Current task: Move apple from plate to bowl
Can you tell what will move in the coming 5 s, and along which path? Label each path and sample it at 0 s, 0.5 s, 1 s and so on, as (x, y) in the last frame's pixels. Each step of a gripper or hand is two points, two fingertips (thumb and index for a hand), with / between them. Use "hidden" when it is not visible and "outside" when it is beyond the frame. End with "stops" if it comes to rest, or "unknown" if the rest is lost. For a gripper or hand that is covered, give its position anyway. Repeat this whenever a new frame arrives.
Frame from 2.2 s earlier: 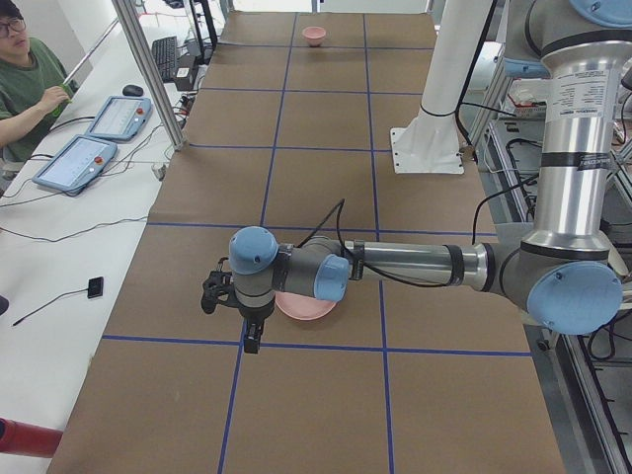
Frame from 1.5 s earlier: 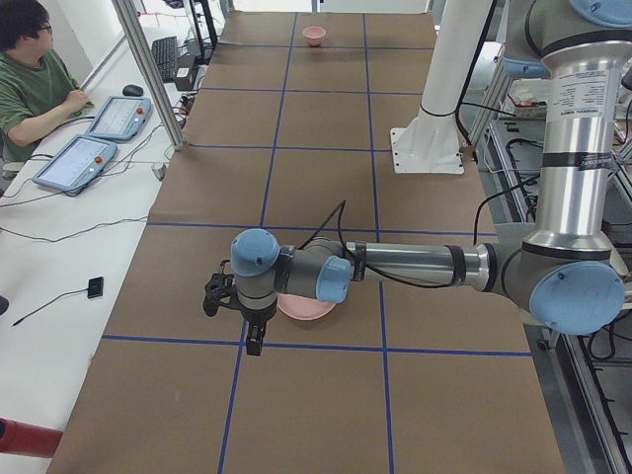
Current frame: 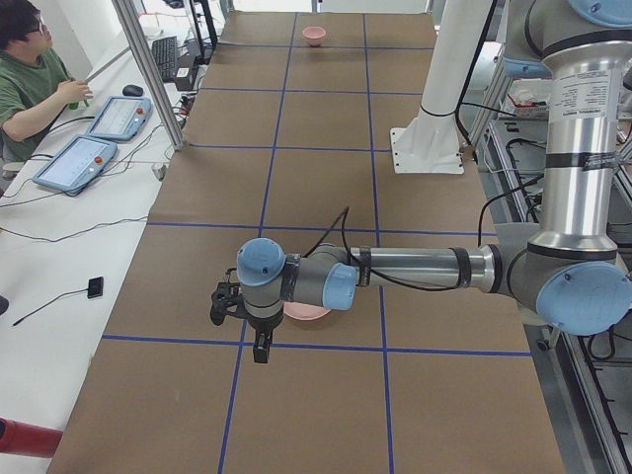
small pink bowl: (314, 36) (314, 36) (314, 36) (314, 36) (314, 36) (314, 36) (315, 37) (309, 36) (283, 28) (282, 57) (284, 91)
hand on the left: (85, 84)/(92, 94) (17, 33)/(12, 24) outside outside (45, 83)/(55, 95) outside outside outside (75, 99)/(77, 109) stops
hand on the right: outside outside outside (69, 90)/(73, 97) (40, 66)/(35, 67) (25, 53)/(16, 47) (22, 48)/(14, 37) (21, 44)/(14, 29) stops
robot's right gripper: (321, 4)/outside (316, 3)/outside (312, 10)/(313, 2) (310, 18)/(311, 11) (314, 28)/(314, 21) (317, 34)/(317, 27) (318, 35)/(318, 31) (315, 34)/(315, 33) (288, 26)/(288, 26) (270, 52)/(270, 51) (281, 96)/(281, 96)

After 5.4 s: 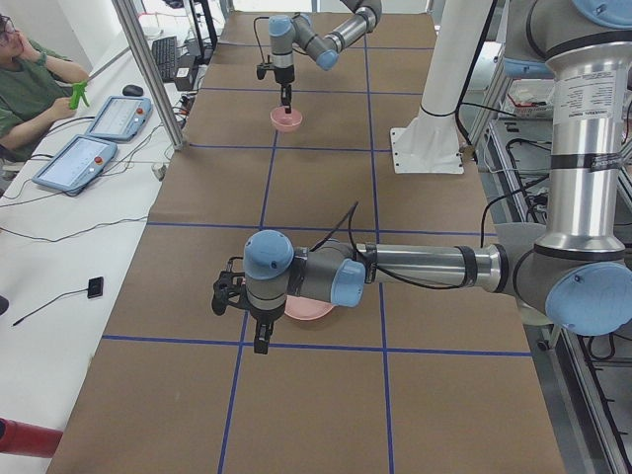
small pink bowl: (285, 118) (286, 125) (287, 132) (287, 139) stops
hand on the right: (21, 45)/(15, 33) (20, 45)/(14, 32) (20, 45)/(14, 32) (20, 44)/(14, 31) (33, 22)/(29, 13) (39, 13)/(34, 5) (33, 22)/(24, 14) (27, 32)/(14, 23) (26, 26)/(13, 16) (31, 18)/(21, 8) (39, 14)/(30, 4)
robot's left gripper: (263, 346)/(270, 310) (262, 343)/(269, 307) (257, 340)/(264, 305) (253, 334)/(261, 299) (253, 298)/(259, 267) (274, 272)/(275, 245) (287, 273)/(287, 248) (293, 275)/(294, 250) (297, 281)/(298, 256) (300, 286)/(301, 261) (304, 289)/(305, 265)
robot's right gripper: (290, 115)/(290, 115) (293, 128)/(293, 128) (293, 133)/(293, 133) (287, 130)/(288, 124) (278, 102)/(282, 96) (275, 80)/(278, 74) stops

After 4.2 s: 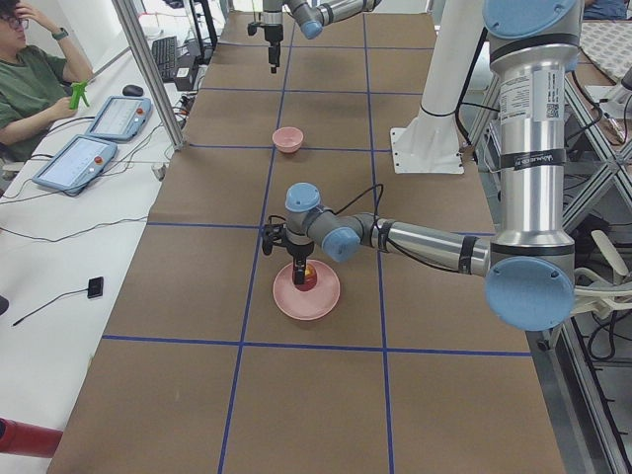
red and yellow apple: (304, 276) (304, 276) (301, 271) (294, 256) (286, 241) (282, 188) (278, 134) (281, 124) (285, 128) (288, 132) (288, 134)
hand on the right: (27, 21)/(15, 11) (35, 16)/(25, 7) (38, 15)/(29, 5) (35, 17)/(25, 9) (32, 20)/(21, 13) (35, 18)/(25, 11) (39, 16)/(30, 9) (41, 16)/(33, 8) (43, 17)/(36, 7) (45, 17)/(39, 6) (44, 13)/(39, 3)
robot's left gripper: (298, 283)/(299, 259) (301, 287)/(302, 262) (306, 290)/(307, 266) (307, 286)/(308, 266) (292, 257)/(291, 236) (274, 183)/(271, 166) (283, 136)/(278, 122) (282, 130)/(277, 116) (292, 137)/(286, 124) (295, 140)/(290, 128) (295, 142)/(289, 130)
robot's right gripper: (276, 76)/(279, 70) (276, 76)/(279, 70) (276, 76)/(279, 70) (276, 75)/(279, 69) (274, 69)/(277, 63) (274, 61)/(277, 55) (284, 47)/(284, 40) (294, 39)/(293, 32) (295, 37)/(294, 29) stops

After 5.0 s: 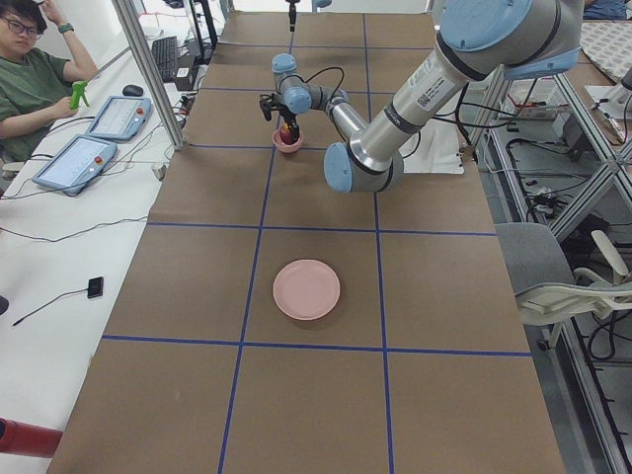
hand on the right: (44, 13)/(39, 3) (37, 28)/(30, 19) (37, 30)/(30, 21) (38, 30)/(31, 21) (40, 27)/(32, 17) (42, 23)/(33, 10) (43, 20)/(33, 7) (42, 18)/(31, 6) (41, 16)/(30, 6) (42, 19)/(32, 9) (44, 23)/(35, 13)
robot's left gripper: (295, 142)/(290, 130) (295, 142)/(289, 130) (294, 142)/(288, 129) (293, 143)/(287, 131) (290, 142)/(284, 129) (290, 139)/(283, 124) (285, 141)/(280, 125) (265, 178)/(269, 159) (240, 245)/(253, 221) (240, 323)/(250, 290) (256, 349)/(262, 313)
robot's right gripper: (293, 33)/(293, 26) (293, 33)/(292, 26) (293, 33)/(292, 26) (293, 33)/(292, 26) (293, 33)/(292, 26) (293, 33)/(292, 25) (294, 31)/(294, 23) (299, 30)/(299, 22) (302, 27)/(303, 19) (308, 23)/(310, 15) (312, 17)/(315, 11)

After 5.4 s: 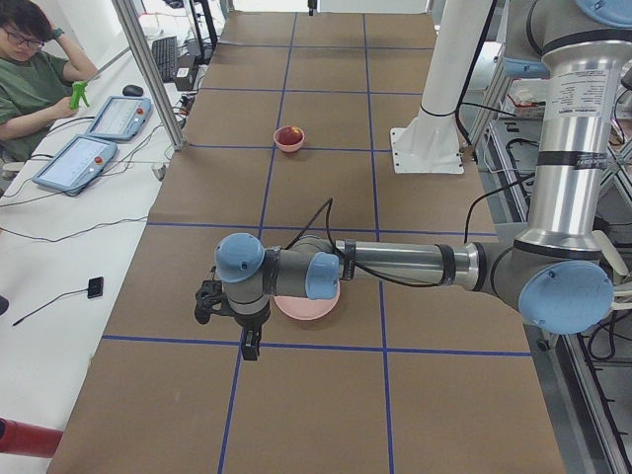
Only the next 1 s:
robot's right gripper: (312, 17)/(316, 11) (315, 13)/(318, 5) (317, 7)/outside

